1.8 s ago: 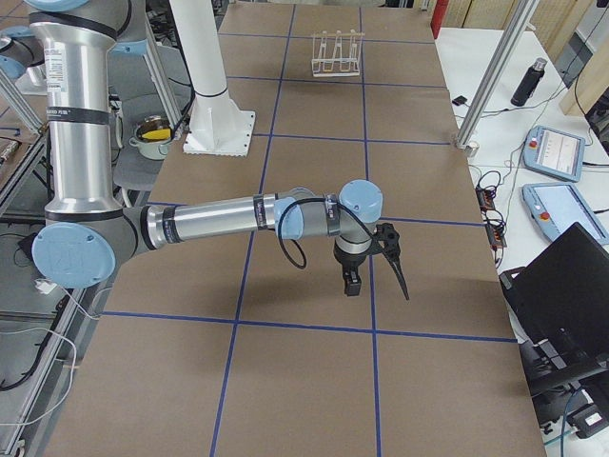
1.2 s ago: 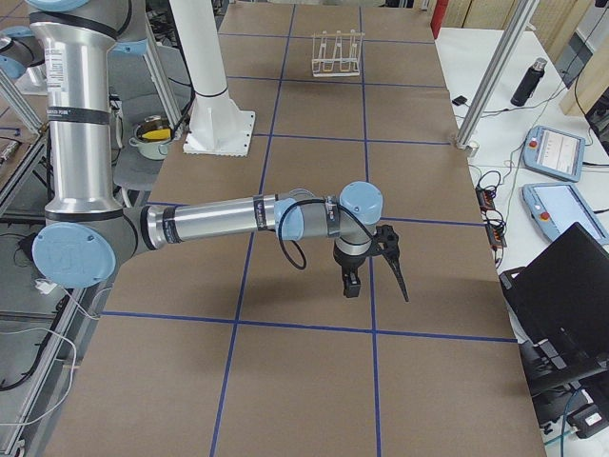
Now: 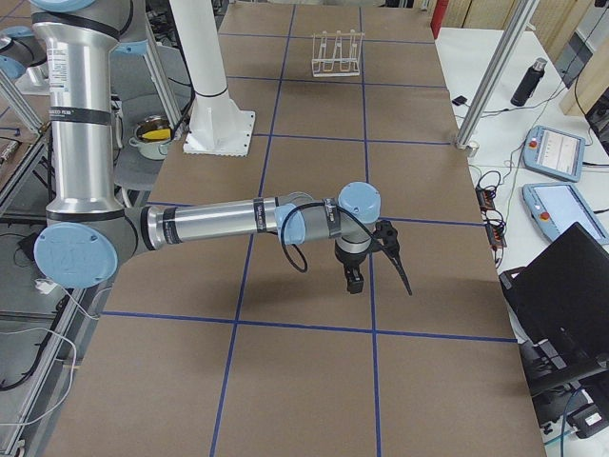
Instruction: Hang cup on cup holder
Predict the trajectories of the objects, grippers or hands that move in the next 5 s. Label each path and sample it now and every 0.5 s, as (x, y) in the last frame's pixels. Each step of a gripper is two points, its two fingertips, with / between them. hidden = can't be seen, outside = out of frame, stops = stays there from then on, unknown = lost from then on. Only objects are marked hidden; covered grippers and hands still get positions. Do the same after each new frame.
light blue cup: hidden hidden (335, 219) (335, 219) (333, 218) (332, 218) hidden hidden hidden (324, 89) (321, 67)
robot's left gripper: outside outside outside outside outside outside outside outside outside (352, 6)/outside (344, 15)/(352, 5)
robot's right gripper: (342, 259)/(351, 289) (340, 244)/(348, 272) (341, 215)/(346, 240) (336, 209)/(341, 232) (334, 214)/(339, 236) (335, 222)/(336, 228) (335, 205)/(335, 206) (337, 165)/(337, 166) (329, 129)/(329, 131) (321, 100)/(321, 102) (317, 76)/(317, 78)

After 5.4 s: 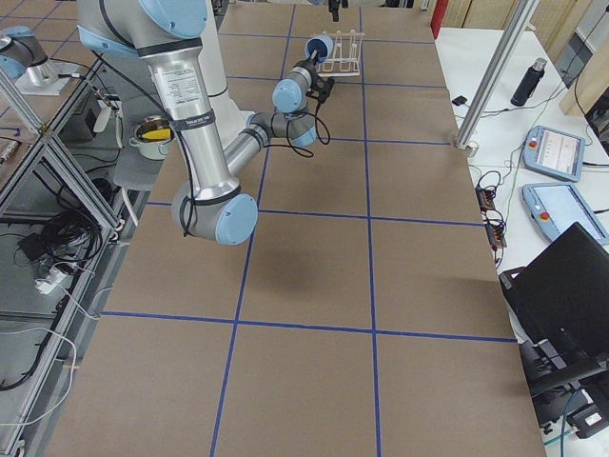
light blue cup: (319, 48) (315, 38) (310, 28) (306, 20) (301, 17) stops
robot's left gripper: (337, 22)/(345, 10) (331, 20)/(340, 5) (319, 17)/outside (313, 13)/outside (305, 17)/outside (301, 13)/outside (300, 12)/outside (297, 13)/outside (293, 16)/outside stops
robot's right gripper: (315, 61)/(315, 62) (309, 44)/(308, 45) (304, 36)/(303, 37) (300, 31)/(300, 33) (297, 28)/(297, 29) (292, 26)/(292, 27) (289, 25)/(289, 26) (292, 25)/(291, 26) (293, 23)/(292, 24) (293, 23)/(293, 24) (298, 21)/(290, 35)

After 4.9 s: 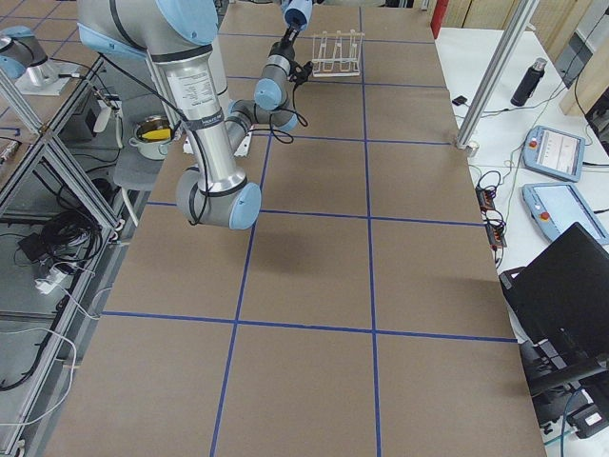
light blue cup: (299, 13) (308, 18) (319, 22) (336, 21) (353, 20) (364, 22) (363, 30) (362, 38) stops
robot's left gripper: (294, 14)/outside (302, 19)/(310, 3) (334, 23)/(337, 10) (358, 15)/(358, 11) (362, 10)/(361, 15) (365, 15)/(364, 23) (367, 24)/(366, 32) (363, 31)/(362, 39) stops
robot's right gripper: (297, 20)/(290, 32) (311, 39)/(301, 60) (333, 84)/(330, 109) (357, 130)/(359, 156) (373, 162)/(379, 188) (380, 206)/(393, 231) (371, 226)/(384, 251) stops

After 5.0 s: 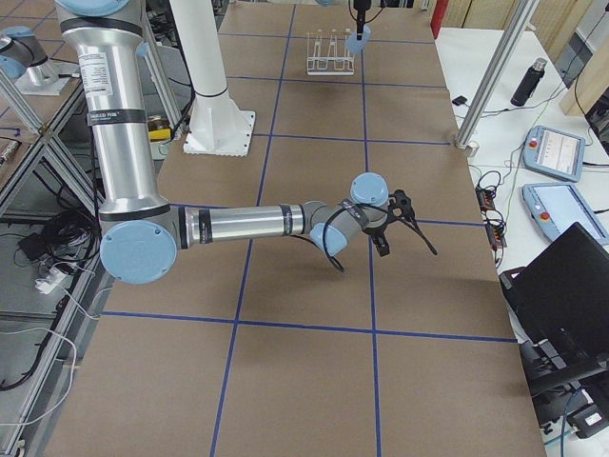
light blue cup: (358, 39) (354, 37) (350, 39) (348, 48) (346, 54) stops
robot's left gripper: (360, 33)/(359, 41) (356, 29)/(354, 37) (354, 31)/(352, 39) (353, 36)/(352, 44) (354, 32)/(351, 43) (358, 10)/(353, 20) outside outside/(347, 2) outside/(346, 6) outside/(344, 6) (345, 0)/(342, 7)
robot's right gripper: (369, 225)/(381, 250) (370, 224)/(381, 249) (369, 224)/(381, 249) (369, 224)/(380, 250) (369, 224)/(380, 249) (373, 222)/(384, 248) (379, 237)/(389, 265) (380, 245)/(394, 275) (354, 262)/(367, 292) (337, 269)/(348, 299) (331, 271)/(342, 301)

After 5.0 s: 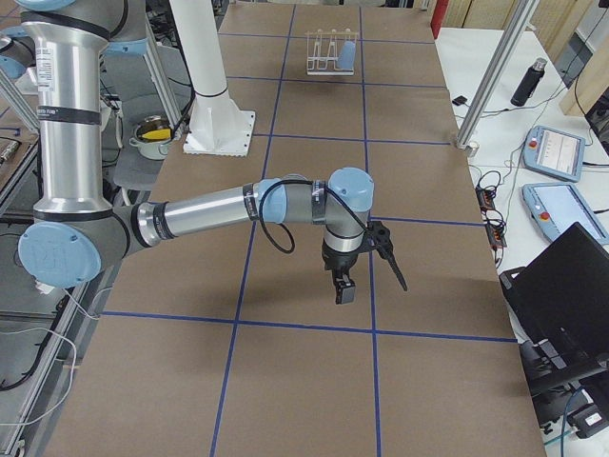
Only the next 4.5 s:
robot's right gripper: (330, 271)/(341, 301) (325, 268)/(335, 298) (318, 266)/(328, 297) stops

